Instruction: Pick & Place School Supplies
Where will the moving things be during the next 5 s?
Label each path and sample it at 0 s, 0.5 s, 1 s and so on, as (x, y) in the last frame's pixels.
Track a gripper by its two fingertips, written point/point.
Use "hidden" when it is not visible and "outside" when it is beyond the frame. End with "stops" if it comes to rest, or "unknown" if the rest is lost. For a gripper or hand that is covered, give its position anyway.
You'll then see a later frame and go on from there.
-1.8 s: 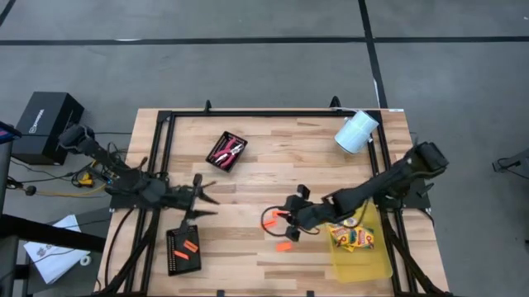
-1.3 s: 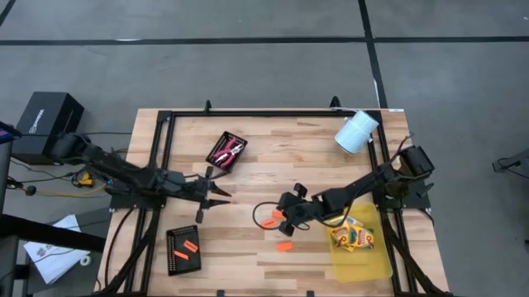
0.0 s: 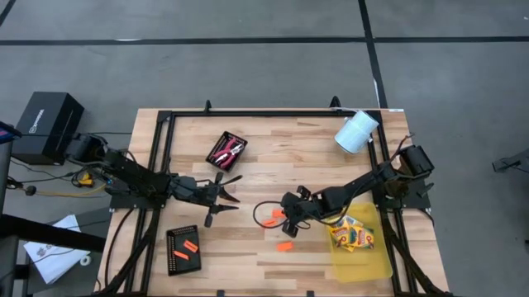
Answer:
robot's right gripper: (283, 212)/(283, 212) (282, 213)/(282, 213) (282, 215)/(282, 215) (276, 222)/(276, 222) (275, 220)/(275, 220) (277, 219)/(277, 219) (276, 217)/(276, 217) (275, 217)/(275, 217) (277, 213)/(277, 213) stops

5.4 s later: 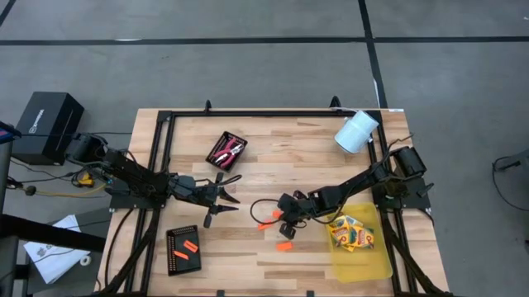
robot's right gripper: (280, 218)/(280, 218) (279, 218)/(279, 218) (275, 219)/(275, 219) (280, 216)/(280, 216) (279, 214)/(279, 214) (281, 212)/(281, 212) (278, 212)/(278, 212) (280, 209)/(280, 209) (281, 211)/(281, 211) (277, 215)/(277, 215) (281, 205)/(281, 205)

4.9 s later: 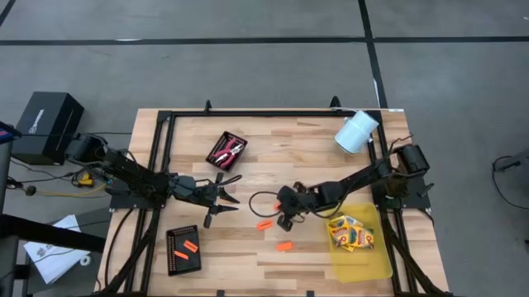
robot's left gripper: (240, 204)/(239, 209) (240, 204)/(239, 209) (240, 204)/(239, 209) (240, 204)/(239, 209) (240, 204)/(239, 209) (240, 204)/(239, 209) (240, 204)/(239, 209) (240, 204)/(238, 209) (244, 189)/(244, 195) (266, 191)/(266, 199) (273, 191)/(272, 199)
robot's right gripper: (278, 207)/(278, 207) (283, 205)/(283, 205) (283, 206)/(283, 206) (283, 205)/(283, 205) (283, 200)/(283, 200) (283, 196)/(283, 196) (283, 187)/(283, 187) (280, 173)/(283, 169) (278, 189)/(280, 181) (288, 186)/(290, 177) (291, 188)/(294, 178)

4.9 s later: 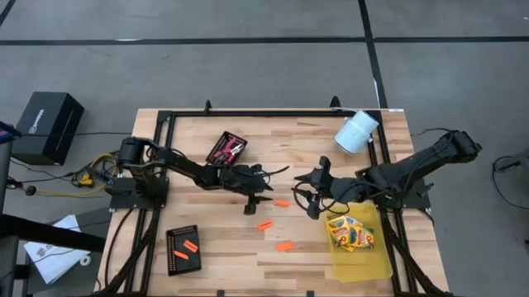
orange eraser: (282, 203) (282, 203) (282, 203) (282, 203) (282, 203) (281, 201) (271, 201) (236, 213) (200, 224) (188, 242) (188, 243)
robot's left gripper: (273, 191)/(272, 200) (274, 192)/(273, 200) (286, 195)/(285, 203) (283, 197)/(281, 205) (281, 200)/(280, 208) (280, 202)/(279, 206) (278, 198)/(277, 200) (240, 193)/(239, 195) (202, 226)/(201, 227) (188, 243)/(187, 244) (188, 245)/(186, 248)

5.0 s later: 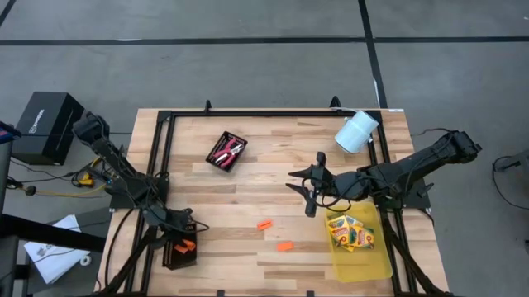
robot's left gripper: (188, 245)/(186, 248) (189, 245)/(185, 250) (194, 247)/(189, 253) (228, 200)/(226, 208) (260, 199)/(259, 206) (263, 203)/(264, 210) (265, 217)/(265, 219) (264, 219)/(264, 219) (263, 223)/(263, 223) (268, 224)/(268, 224) (269, 220)/(269, 221)
robot's right gripper: (286, 184)/(288, 174) (283, 182)/(286, 171) (283, 180)/(285, 169) (283, 181)/(284, 170) (284, 183)/(285, 172) (286, 188)/(287, 177) (289, 197)/(289, 186) stops

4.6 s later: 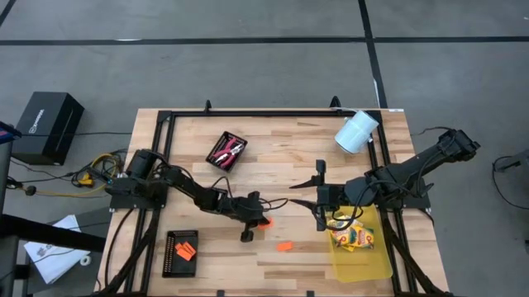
orange eraser: (265, 224) (265, 223) (264, 222) (264, 221) (264, 221) (264, 221) (264, 221) (264, 221) (264, 221) (264, 220) (253, 222)
robot's left gripper: (269, 223)/(269, 223) (268, 222)/(268, 222) (266, 220)/(266, 220) (259, 216)/(259, 216) (259, 201)/(259, 202) (257, 193)/(258, 198) (256, 207)/(256, 215) (261, 211)/(262, 221) (262, 215)/(263, 224) (261, 219)/(262, 224) (262, 224)/(262, 225)

